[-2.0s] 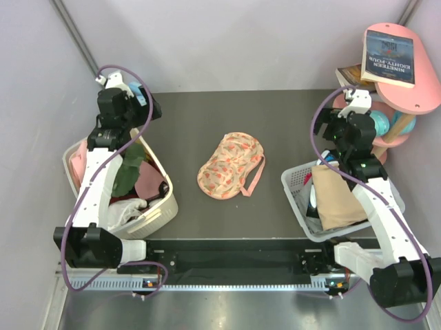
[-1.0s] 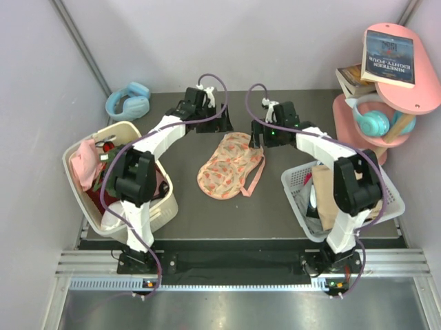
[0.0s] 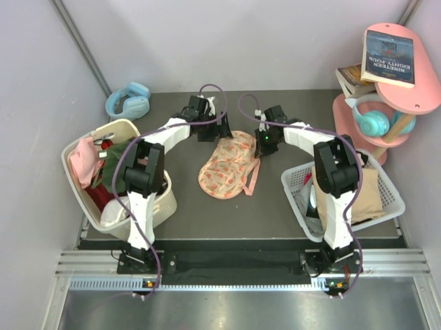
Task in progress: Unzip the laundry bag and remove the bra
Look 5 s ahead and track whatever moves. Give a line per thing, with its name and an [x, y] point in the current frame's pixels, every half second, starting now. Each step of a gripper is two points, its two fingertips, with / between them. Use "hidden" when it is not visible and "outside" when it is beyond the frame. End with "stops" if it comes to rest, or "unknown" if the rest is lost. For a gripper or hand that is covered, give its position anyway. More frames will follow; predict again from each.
peach floral mesh laundry bag: [229, 165] [230, 166] [233, 170] [232, 172] [230, 175] [229, 177] [228, 179] [228, 180] [231, 181] stops
robot's left gripper: [214, 140]/[232, 137] [221, 142]/[231, 140] [232, 142]/[232, 142] [237, 144]/[237, 144] [238, 148]/[238, 148] [239, 150]/[239, 150] [238, 151]/[238, 151] [237, 152]/[237, 152] [242, 153]/[242, 153] [242, 158]/[242, 158] [237, 157]/[237, 157]
robot's right gripper: [256, 157]/[257, 157] [258, 160]/[259, 160] [258, 163]/[265, 163] [252, 134]/[264, 133] [241, 135]/[249, 135] [237, 141]/[241, 141] [238, 144]/[238, 144] [241, 144]/[241, 144] [245, 143]/[245, 143] [249, 143]/[249, 143] [256, 145]/[256, 145]

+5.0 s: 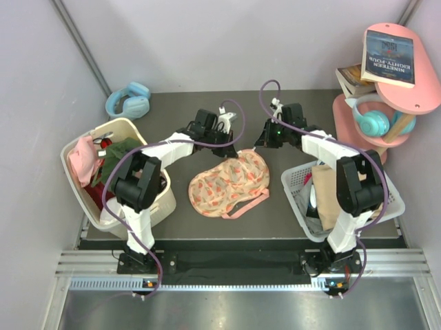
robot's left gripper: [237, 156]/[237, 156] [228, 152]/[240, 156] [241, 134]/[251, 138] [245, 142]/[249, 143] [247, 145]/[247, 145] [245, 141]/[245, 141] stops
robot's right gripper: [256, 145]/[256, 145] [256, 139]/[256, 139] [249, 136]/[249, 136] [249, 136]/[249, 136] [251, 139]/[251, 139] [265, 136]/[265, 136] [254, 133]/[257, 135] [247, 132]/[251, 136] [245, 132]/[247, 136] [245, 135]/[246, 137] [246, 138]/[246, 138]

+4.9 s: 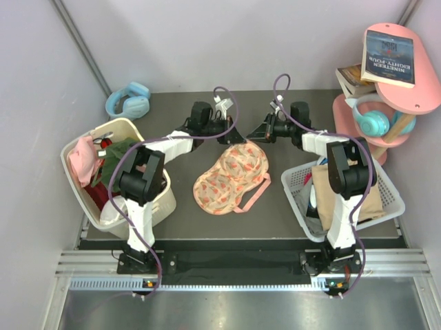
peach floral mesh laundry bag: [232, 177] [230, 179] [227, 174] [227, 172] [227, 172] [227, 174] [228, 176] [228, 173] [226, 166] [233, 167] [241, 172]
robot's left gripper: [246, 141]/[246, 141] [244, 141]/[244, 141] [236, 136]/[236, 136] [226, 133]/[236, 132] [240, 121]/[249, 122] [247, 137]/[250, 137] [247, 140]/[247, 140] [242, 132]/[242, 132] [232, 124]/[232, 124] [226, 127]/[226, 127] [218, 134]/[228, 133]
robot's right gripper: [246, 138]/[246, 138] [250, 140]/[250, 140] [253, 143]/[253, 143] [253, 137]/[253, 137] [252, 138]/[252, 138] [252, 138]/[252, 138] [252, 138]/[252, 138] [253, 138]/[253, 138] [252, 136]/[252, 136] [249, 129]/[249, 129] [245, 131]/[245, 131]

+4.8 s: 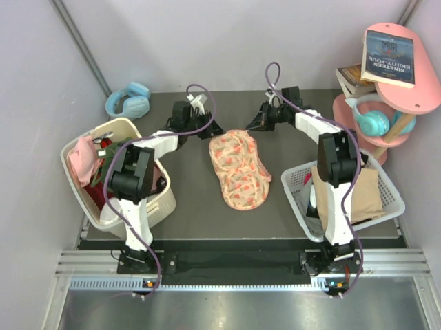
peach floral mesh laundry bag: [240, 170] [243, 175] [243, 177] [244, 180] [243, 182] [239, 177] [235, 171] [234, 169] [236, 170] [236, 173] [244, 175]
robot's left gripper: [223, 133]/[225, 132] [224, 124]/[233, 124] [237, 135]/[245, 135] [239, 142]/[242, 142] [238, 146]/[238, 146] [225, 143]/[225, 143] [213, 139]/[213, 139] [206, 138]/[213, 137] [236, 129]/[246, 132] [235, 142]/[246, 145] [235, 153]/[236, 153]
robot's right gripper: [247, 129]/[247, 129] [246, 139]/[246, 139] [245, 139]/[245, 139] [245, 141]/[245, 141] [245, 142]/[245, 142] [243, 143]/[243, 143] [244, 144]/[244, 144] [244, 144]/[244, 144] [244, 144]/[244, 144] [245, 147]/[245, 147] [245, 148]/[245, 148]

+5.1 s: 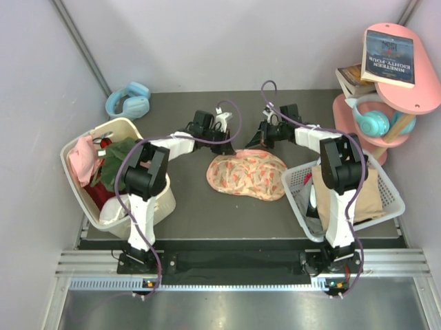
peach floral mesh laundry bag: [247, 175] [245, 173] [233, 171] [222, 168] [223, 166] [223, 166] [224, 168] [219, 169] [212, 165] [209, 164] [216, 164]
robot's left gripper: [235, 154]/[235, 154] [229, 154]/[229, 154] [214, 151]/[214, 151] [204, 147]/[204, 147] [204, 140]/[216, 142] [240, 139]/[250, 143] [243, 150]/[243, 150] [239, 149]/[239, 149] [220, 140]/[220, 140] [216, 138]/[216, 138] [215, 138]/[215, 138]
robot's right gripper: [246, 148]/[246, 148] [247, 149]/[247, 149] [247, 148]/[247, 148] [250, 145]/[250, 145] [252, 143]/[252, 143] [249, 143]/[249, 143] [247, 142]/[247, 142] [247, 142]/[247, 142] [247, 142]/[247, 142] [248, 146]/[248, 146] [248, 133]/[248, 133]

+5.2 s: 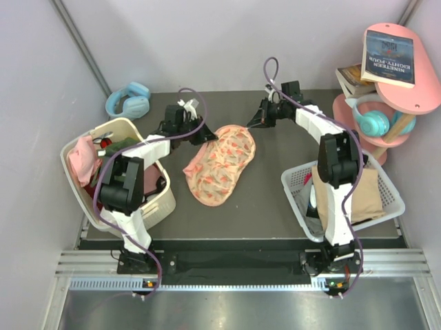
peach floral mesh laundry bag: [220, 164] [227, 165] [226, 171] [223, 174] [223, 174] [225, 170] [226, 167] [229, 161] [234, 152] stops
robot's left gripper: [216, 139]/[218, 139] [209, 140]/[223, 139] [219, 133]/[231, 133] [229, 142]/[229, 142] [227, 142]/[227, 142] [221, 136]/[221, 136] [215, 135]/[215, 135] [211, 134]/[221, 128] [205, 132]/[221, 127] [187, 126]/[209, 123] [166, 110]/[192, 106]
robot's right gripper: [248, 126]/[248, 126] [251, 129]/[251, 129] [250, 139]/[250, 139] [248, 140]/[248, 140] [249, 139]/[249, 139] [256, 137]/[256, 137] [257, 145]/[257, 145] [258, 139]/[258, 139] [250, 112]/[260, 117] [237, 120]/[254, 115] [213, 171]/[226, 161]

